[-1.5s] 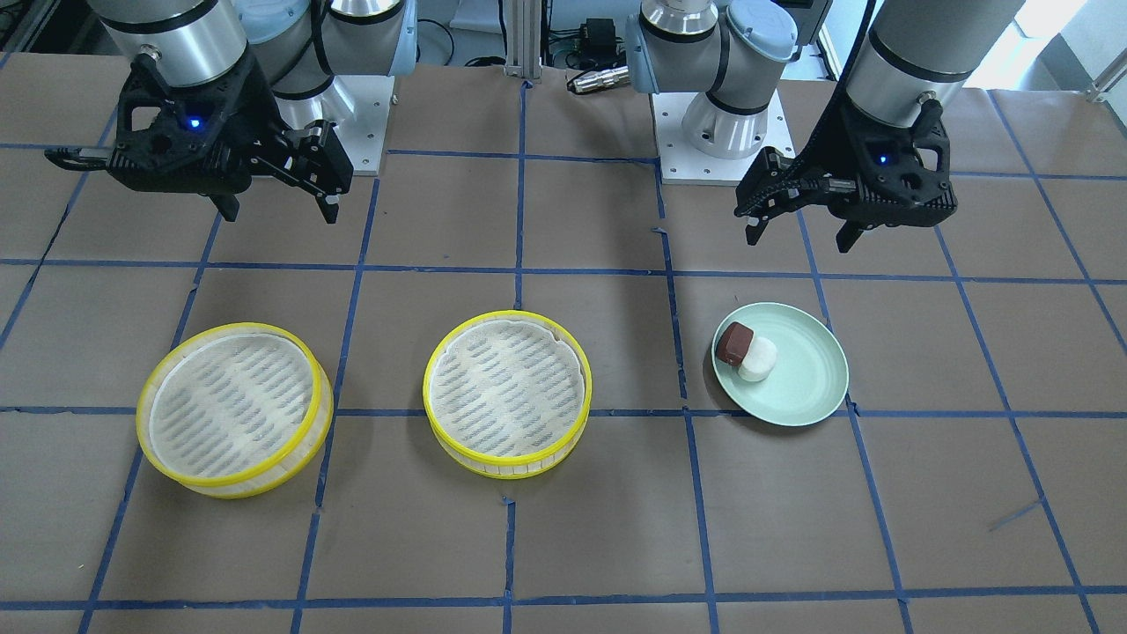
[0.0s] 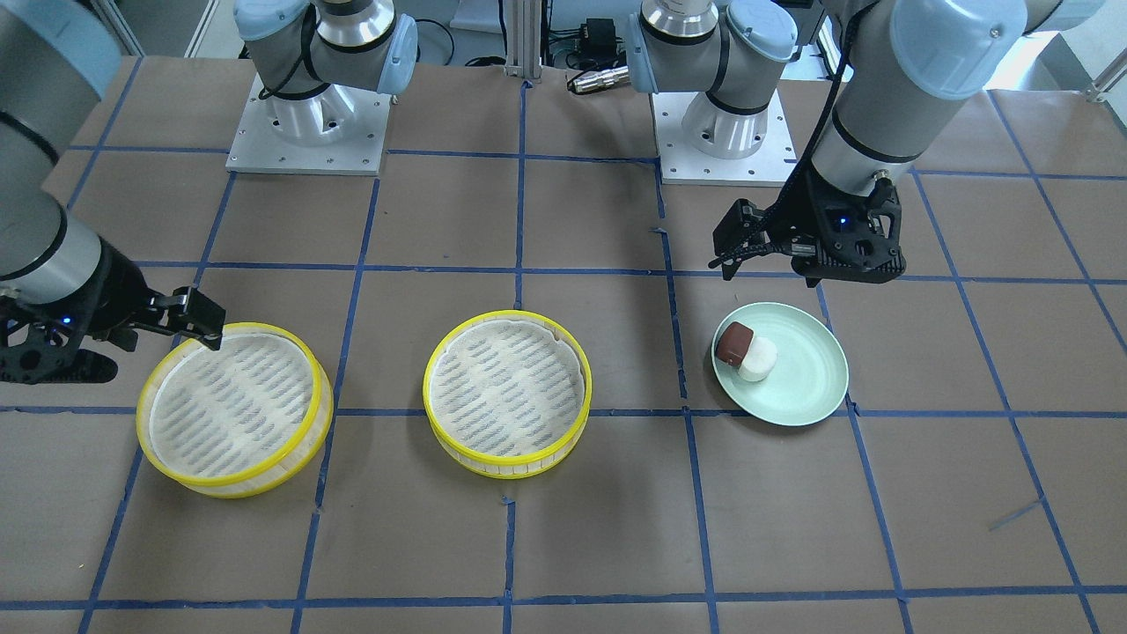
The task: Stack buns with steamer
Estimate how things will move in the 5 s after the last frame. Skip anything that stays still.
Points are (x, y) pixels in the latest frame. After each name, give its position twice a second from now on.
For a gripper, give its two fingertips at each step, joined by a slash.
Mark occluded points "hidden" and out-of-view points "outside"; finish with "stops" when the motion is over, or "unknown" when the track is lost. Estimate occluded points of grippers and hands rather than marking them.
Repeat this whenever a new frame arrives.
yellow-rimmed steamer tray: (234, 409) (234, 407) (233, 405) (227, 393) (203, 351) (188, 322) (207, 322) (281, 320) (356, 319) (364, 320) (370, 329)
white bun: (757, 359) hidden hidden hidden hidden hidden hidden hidden (604, 349) (531, 373) (516, 385)
robot's left gripper: (803, 282)/(727, 276) (793, 301)/(723, 296) (815, 326)/(750, 328) (798, 353)/(740, 355) (781, 356)/(743, 358) (767, 361)/(762, 361) (785, 366)/(780, 366) (742, 356)/(736, 356) (611, 340)/(605, 340) (529, 364)/(523, 364) (546, 367)/(500, 364)
robot's right gripper: (219, 340)/(141, 341) (180, 392)/(115, 398) (166, 407)/(133, 410) (148, 400)/(142, 400) (98, 341)/(91, 342) (99, 323)/(92, 324) (102, 323)/(95, 324) (138, 325)/(131, 326) (260, 325)/(252, 326) (275, 324)/(267, 325) (275, 324)/(267, 326)

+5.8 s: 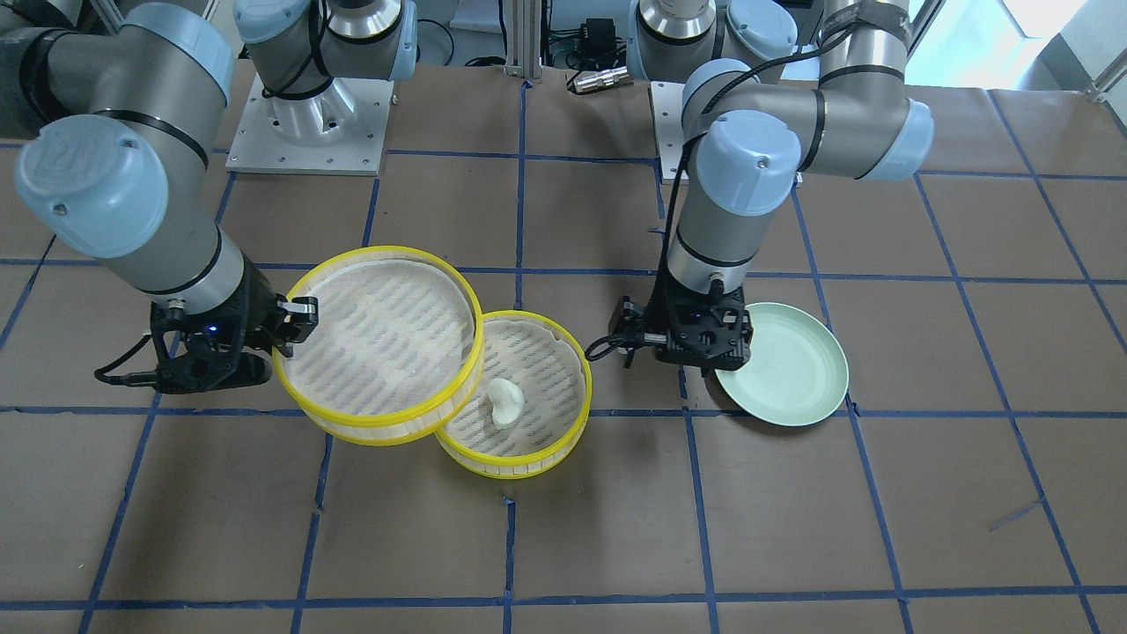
yellow-rimmed steamer tray: (380, 345) (434, 356) (488, 366) (512, 372) stops
brown bun: hidden hidden (734, 342) (735, 346) (735, 353) (736, 361) (692, 365) (600, 365) (523, 362) (485, 351) (460, 343)
robot's left gripper: (694, 373)/(624, 365) (770, 348)/(707, 343) (763, 332)/(709, 328) (747, 330)/(714, 328) (738, 336)/(734, 335) (749, 346)/(745, 346) (686, 344)/(681, 344) (559, 348)/(555, 348) (519, 345)/(507, 345) (550, 339)/(478, 340) (688, 360)/(609, 353)
robot's right gripper: (291, 347)/(284, 348) (404, 369)/(397, 370) (429, 377)/(422, 377) (426, 383)/(420, 384) (424, 378)/(417, 378) (426, 373)/(386, 377) (368, 287)/(282, 293) (333, 200)/(242, 203) (312, 194)/(221, 188) stops

